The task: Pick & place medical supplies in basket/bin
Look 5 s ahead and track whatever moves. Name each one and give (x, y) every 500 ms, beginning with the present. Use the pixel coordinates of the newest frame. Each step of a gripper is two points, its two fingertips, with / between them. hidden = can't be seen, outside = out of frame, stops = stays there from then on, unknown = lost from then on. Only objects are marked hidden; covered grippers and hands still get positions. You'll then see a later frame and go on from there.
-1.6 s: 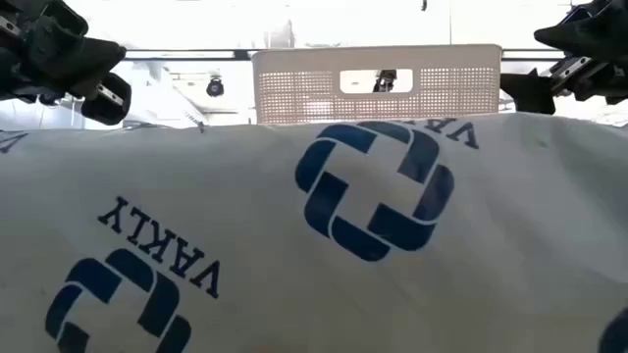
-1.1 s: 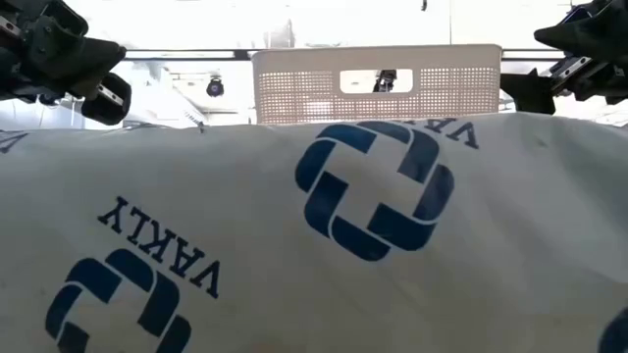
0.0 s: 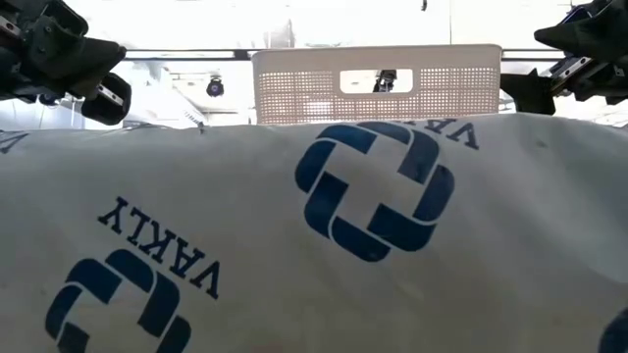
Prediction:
white Vakly packet: (314, 240) (314, 240) (314, 240) (314, 240) (314, 240) (314, 240) (313, 239) (261, 243) (241, 245) (246, 246) (250, 248)
red sharps container: hidden hidden hidden hidden hidden hidden (624, 186) (571, 188) (555, 188) (546, 175) (537, 162)
green pill bottle: hidden hidden hidden hidden hidden hidden hidden (476, 235) (451, 235) (475, 235) (499, 235)
robot's right gripper: (529, 40)/(491, 78) (520, 4)/(500, 62) outside (528, 5)/(553, 52) outside outside outside outside outside outside outside

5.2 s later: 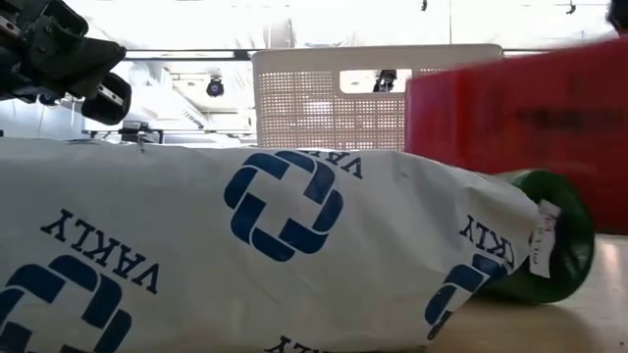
red sharps container: (530, 140) hidden (424, 2) (390, 85) (381, 149) (381, 151) stops
green pill bottle: (512, 235) (559, 233) (565, 233) (519, 235) (527, 235) (538, 235) (549, 234) (517, 235) (547, 234) (555, 234) (538, 235)
robot's left gripper: (115, 51)/(115, 51) (115, 51)/(115, 51) (115, 51)/(115, 51) (115, 51)/(115, 51) (115, 51)/(115, 51) (117, 52)/(117, 52) (129, 28)/(129, 28) (123, 63)/(123, 63) (39, 122)/(19, 115) (40, 166)/outside (69, 198)/outside
robot's right gripper: outside outside (425, 7)/(427, 10) (398, 89)/(402, 91) (398, 91)/(418, 96) outside/(434, 1) (524, 38)/(526, 61) (580, 93)/(568, 106) (564, 97)/(556, 108) (558, 109)/(551, 116) (560, 115)/(554, 121)

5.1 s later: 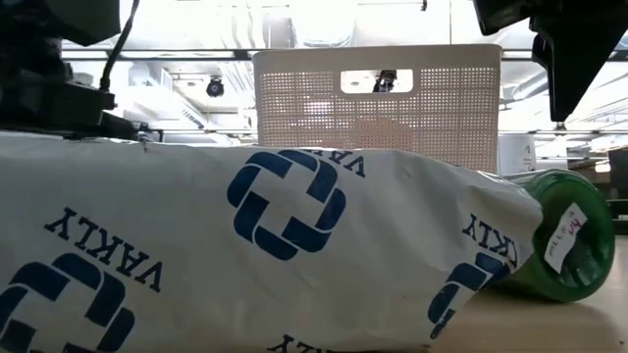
green pill bottle: (534, 235) (525, 235) (539, 235) (549, 234) (543, 234) (538, 234) stops
robot's left gripper: (57, 199)/outside outside outside (91, 133)/(75, 121) outside (323, 102)/(333, 94) (325, 14)/outside (177, 31)/outside (70, 183)/(123, 152) (28, 224)/(87, 203) (77, 167)/(88, 139)
robot's right gripper: (559, 115)/(555, 121) (546, 115)/(544, 120) (543, 116)/(542, 120) (567, 77)/(568, 91) (567, 62)/(569, 75) (599, 59)/(600, 75) (612, 86)/(612, 96) (579, 120)/(581, 124) (601, 127)/(605, 141) (619, 125)/(625, 151) (566, 106)/(589, 159)

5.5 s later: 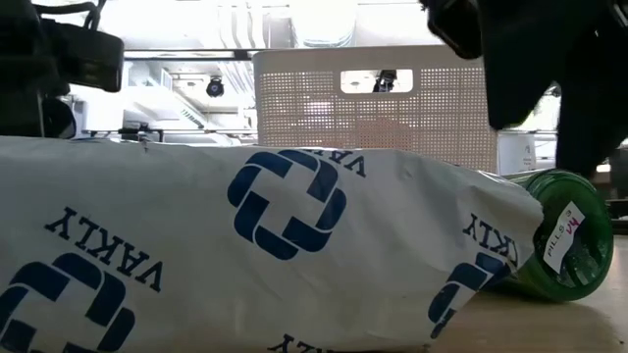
green pill bottle: (533, 234) (533, 234) (533, 234) (535, 234) (530, 234) (523, 233) (524, 233) (521, 233) (532, 233) (445, 154) hidden
robot's left gripper: (41, 179)/(27, 155) (43, 182)/(25, 161) (21, 178)/(2, 149) outside outside outside outside outside outside outside/(1, 148) (74, 159)/(104, 110)
robot's right gripper: (506, 139)/(563, 181) (452, 210)/(553, 237) (424, 234)/(538, 256) (413, 247)/(498, 257) (382, 240)/(460, 254) (384, 240)/(460, 254) (406, 248)/(484, 260) (398, 245)/(475, 260) (423, 258)/(482, 266) (427, 243)/(463, 252) outside/(296, 7)

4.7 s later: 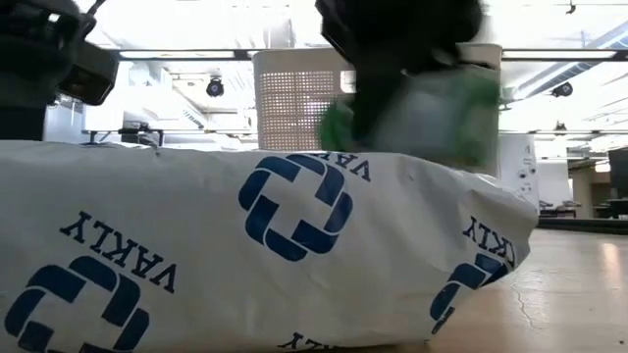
robot's left gripper: outside/(24, 139) (89, 148)/(119, 87) (119, 147)/(153, 76) (190, 147)/(220, 94) (66, 185)/(78, 149) (12, 225)/(74, 203) (116, 159)/(124, 120) (53, 163)/(45, 119) (25, 178)/(6, 143) (33, 195)/(16, 171) (39, 194)/(26, 170)
robot's right gripper: (355, 140)/(386, 164) outside (381, 49)/(405, 42) (426, 41)/(439, 47) (572, 41)/(572, 58) (584, 88)/(615, 121) (477, 113)/(439, 126) (361, 207)/(356, 195) (362, 257)/(368, 248) (341, 82)/(343, 85) (372, 156)/(372, 169)

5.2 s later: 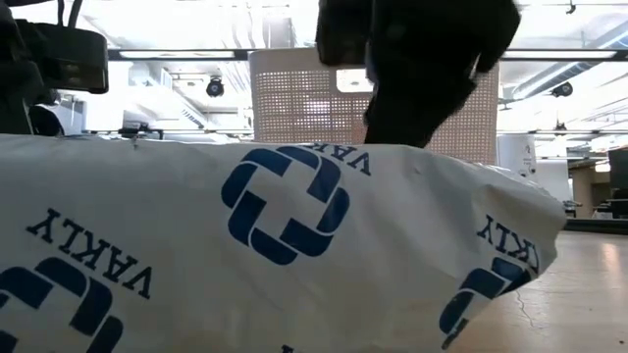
red sharps container: (379, 154) hidden hidden (379, 154) (379, 154) (386, 150) (412, 137) (422, 143) (425, 154) stops
white perforated plastic basket: (375, 138) (375, 138) (375, 138) (375, 138) (375, 138) (383, 133) (413, 117) (427, 127) (425, 140) stops
robot's left gripper: (39, 195)/(25, 171) (38, 196)/(24, 173) (37, 199)/(24, 177) (58, 189)/(50, 162) (54, 190)/(56, 159) (75, 187)/(97, 152) (99, 171)/(100, 133) (108, 172)/(109, 137) (103, 179)/(103, 147) stops
robot's right gripper: (362, 193)/(361, 200) (366, 255)/(371, 249) (342, 149)/(351, 160) outside/(375, 14) (369, 28)/(390, 47) (439, 35)/(456, 63) (529, 27)/(501, 49) (468, 40)/(482, 39) outside (606, 128)/(489, 126) (550, 245)/(457, 217)

